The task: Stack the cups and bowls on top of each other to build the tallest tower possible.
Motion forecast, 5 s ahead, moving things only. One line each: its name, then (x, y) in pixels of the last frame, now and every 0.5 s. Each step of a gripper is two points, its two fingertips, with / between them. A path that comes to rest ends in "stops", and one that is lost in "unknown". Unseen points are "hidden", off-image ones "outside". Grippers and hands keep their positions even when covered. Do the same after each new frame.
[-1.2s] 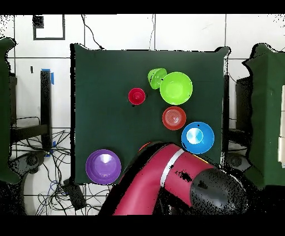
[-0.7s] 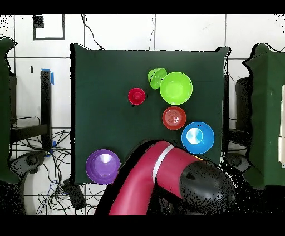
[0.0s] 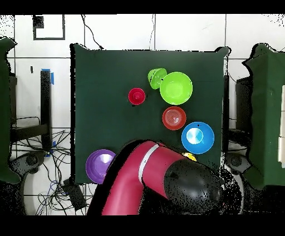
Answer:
gripper: (182, 175)/(190, 176) (183, 171)/(191, 172) (184, 171)/(193, 172) (188, 173)/(196, 173) (189, 168)/(198, 168) (186, 164)/(195, 164) (182, 161)/(191, 162) (182, 160)/(190, 161) (181, 159)/(190, 160) (172, 160)/(181, 161) (170, 165)/(178, 165)

